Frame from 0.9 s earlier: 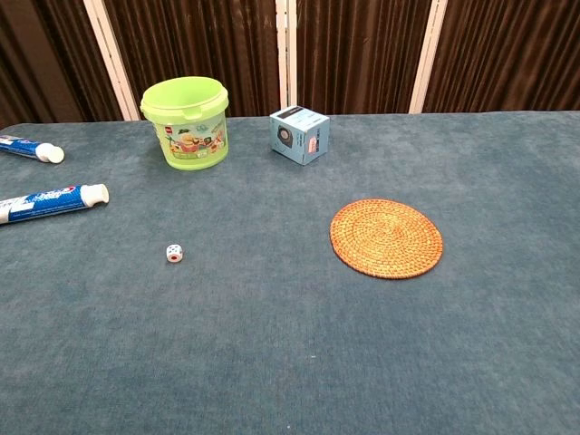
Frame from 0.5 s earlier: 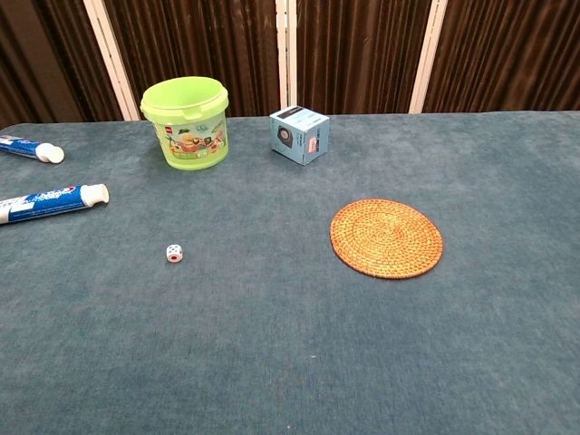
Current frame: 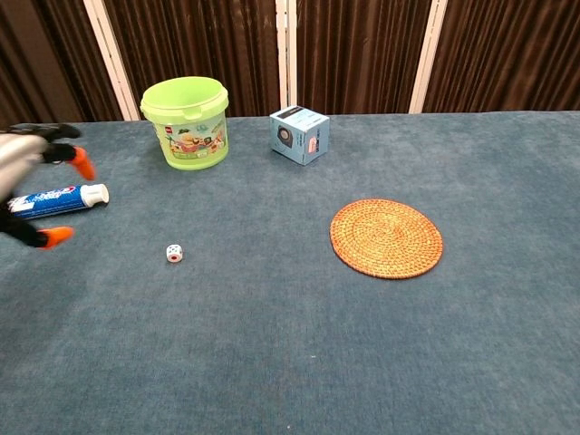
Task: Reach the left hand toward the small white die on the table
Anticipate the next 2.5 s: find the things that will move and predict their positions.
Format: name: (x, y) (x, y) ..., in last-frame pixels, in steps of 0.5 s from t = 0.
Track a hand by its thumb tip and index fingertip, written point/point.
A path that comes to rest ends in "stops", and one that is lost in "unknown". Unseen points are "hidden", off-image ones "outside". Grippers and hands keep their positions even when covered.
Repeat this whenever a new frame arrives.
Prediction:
small white die: (174, 254) (174, 254) (174, 254) (174, 255) (179, 243) (187, 184)
left robot hand: (72, 231)/(92, 178) (168, 247)/(180, 214) (174, 258)/(184, 230) (175, 263)/(183, 243) (179, 249)/(185, 234) (183, 195)/(197, 174)

